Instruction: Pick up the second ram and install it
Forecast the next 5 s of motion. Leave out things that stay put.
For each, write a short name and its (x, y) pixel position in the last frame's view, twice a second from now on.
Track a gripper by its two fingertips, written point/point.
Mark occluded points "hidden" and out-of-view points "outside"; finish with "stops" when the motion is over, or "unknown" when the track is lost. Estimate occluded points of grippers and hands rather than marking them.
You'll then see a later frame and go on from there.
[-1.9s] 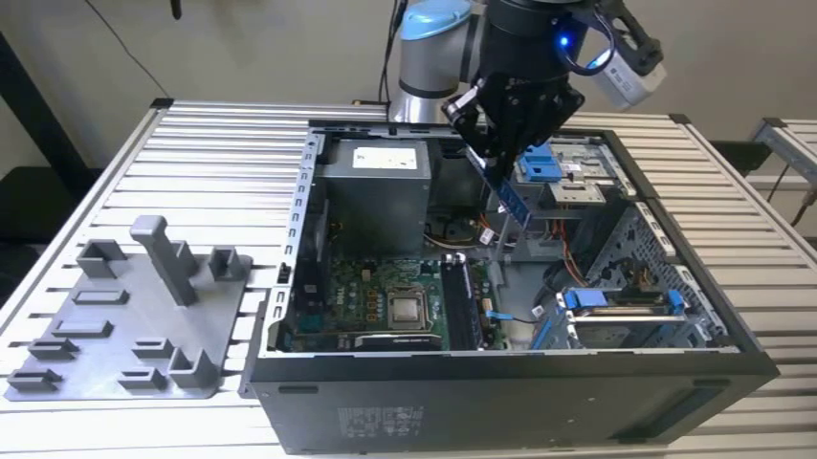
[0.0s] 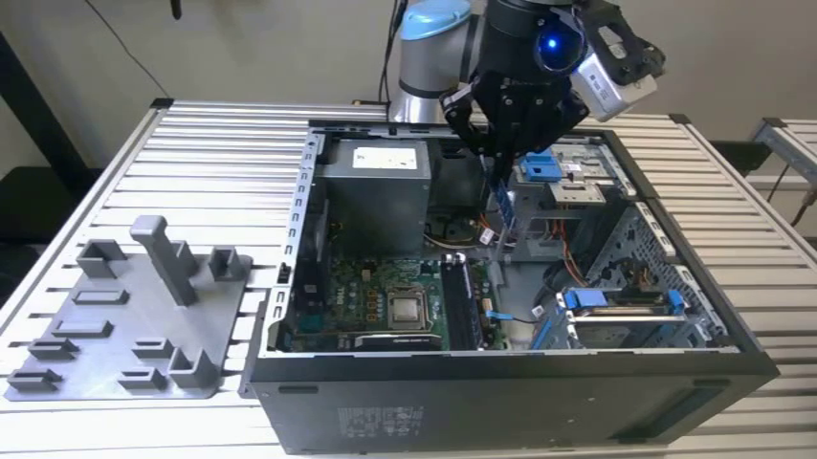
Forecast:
black RAM stick: (498, 182) (497, 183) (497, 183) (496, 184) (496, 186) (496, 187) (495, 189) (493, 193) stops

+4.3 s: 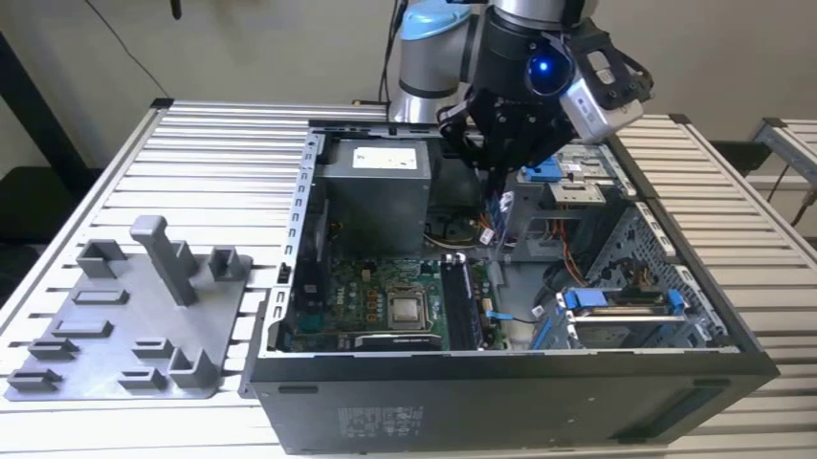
black RAM stick: (492, 198) (492, 198) (492, 199) (491, 201) (490, 208) (488, 214) (487, 221) (484, 227) (480, 233) (477, 239) (473, 244)
gripper: (493, 191)/(489, 191) (492, 192)/(488, 193) (492, 192)/(488, 193) (492, 194)/(488, 194) (490, 201)/(486, 201) (488, 207)/(484, 207) (486, 213)/(483, 213) (485, 219)/(481, 219) (483, 225)/(479, 225) (478, 230)/(474, 230) (474, 235)/(470, 235)

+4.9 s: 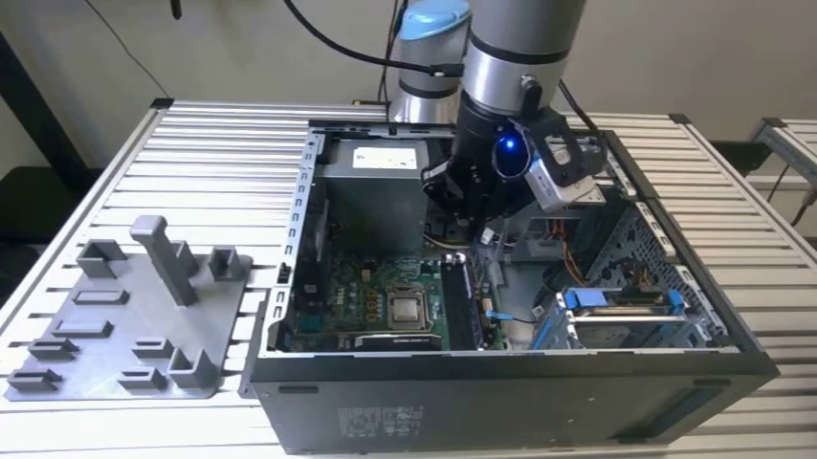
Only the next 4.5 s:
black RAM stick: (474, 242) (468, 250) (464, 255) (461, 259) (460, 263) (460, 263) (459, 266) (458, 272) (458, 277) (457, 282)
gripper: (475, 234)/(471, 234) (470, 240)/(466, 240) (466, 246)/(462, 246) (463, 250)/(460, 250) (462, 255)/(458, 255) (461, 255)/(458, 255) (461, 255)/(458, 255) (461, 259)/(457, 259) (460, 264)/(456, 264) (459, 270)/(456, 270)

